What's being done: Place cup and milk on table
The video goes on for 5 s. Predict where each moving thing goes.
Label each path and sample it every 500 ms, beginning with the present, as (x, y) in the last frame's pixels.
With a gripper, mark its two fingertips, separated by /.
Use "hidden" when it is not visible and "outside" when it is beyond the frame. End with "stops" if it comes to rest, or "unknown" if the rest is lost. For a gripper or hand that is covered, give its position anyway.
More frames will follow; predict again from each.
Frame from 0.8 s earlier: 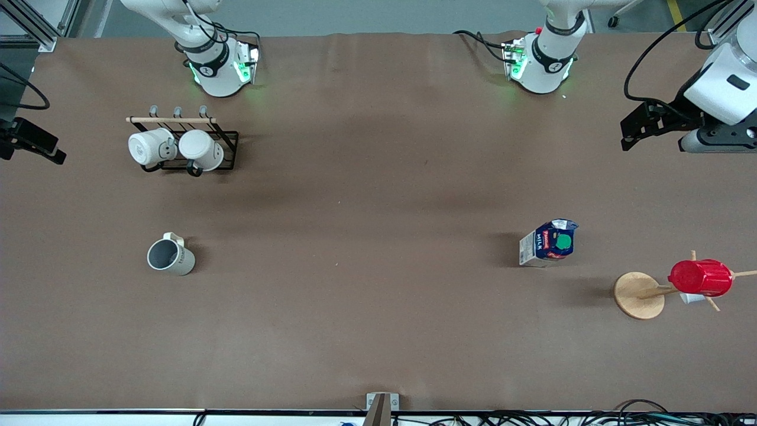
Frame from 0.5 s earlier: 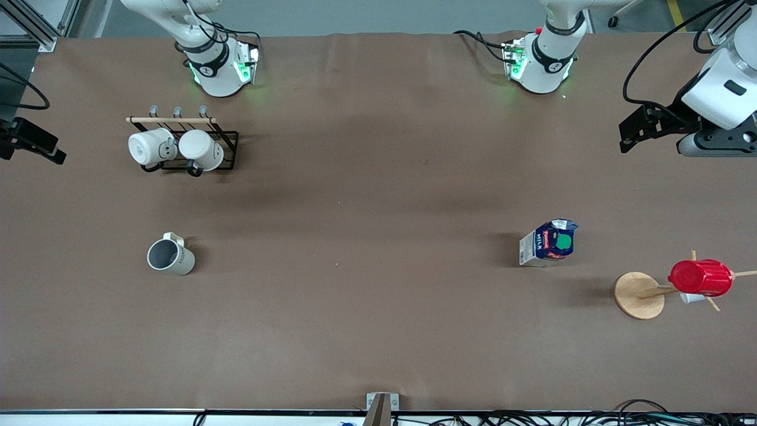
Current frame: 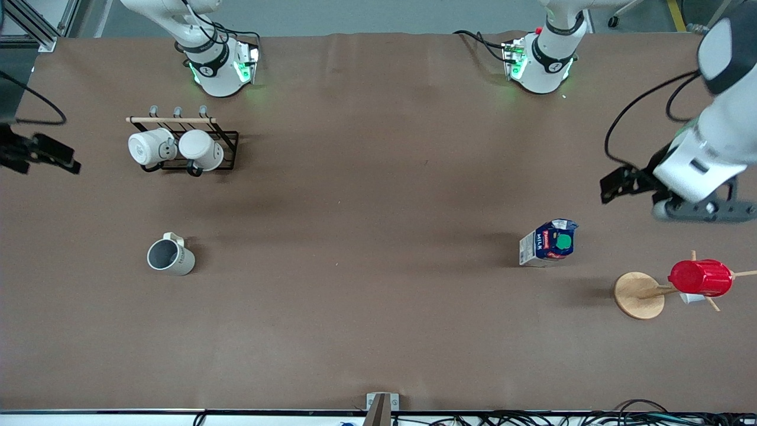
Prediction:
grey mug: (170, 254) (170, 254) (170, 254) (170, 254) (171, 254) (200, 249) (276, 234) (355, 224) (384, 226) stops
blue milk carton: (548, 243) (548, 243) (548, 243) (548, 243) (548, 244) (545, 251) (528, 257) (500, 254) (466, 247) (440, 239) (428, 229)
robot's left gripper: (605, 199)/(652, 201) (573, 240)/(614, 245) (551, 241)/(586, 245) (546, 238)/(573, 242) (550, 240)/(567, 243) (555, 245)/(570, 247) (532, 246)/(547, 246) (504, 244)/(519, 243) (468, 238)/(483, 236) (436, 230)/(451, 227) (425, 222)/(439, 219)
robot's right gripper: (29, 168)/(76, 169) (89, 242)/(128, 237) (124, 266)/(158, 260) (136, 264)/(167, 258) (155, 264)/(161, 263) (166, 256)/(167, 255) (260, 240)/(262, 240) (349, 228)/(350, 228) (371, 230)/(372, 230) (375, 229)/(378, 229) (359, 232)/(386, 231)

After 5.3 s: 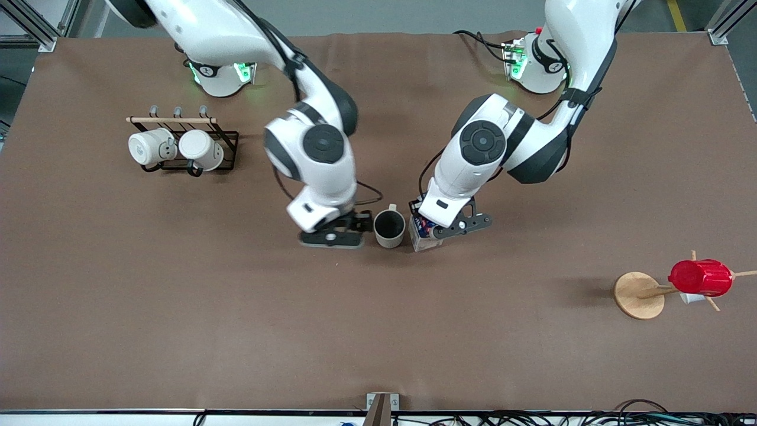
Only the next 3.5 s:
robot's left gripper: (423, 216)/(437, 213) (416, 213)/(431, 210) (410, 219)/(443, 212) (513, 219)/(557, 209) (619, 174)/(673, 171) (650, 134)/(701, 134) (634, 113)/(684, 116) (636, 114)/(688, 116)
robot's right gripper: (320, 233)/(356, 235) (173, 233)/(215, 244) (77, 199)/(122, 209) (32, 168)/(78, 175) (40, 169)/(86, 175) stops

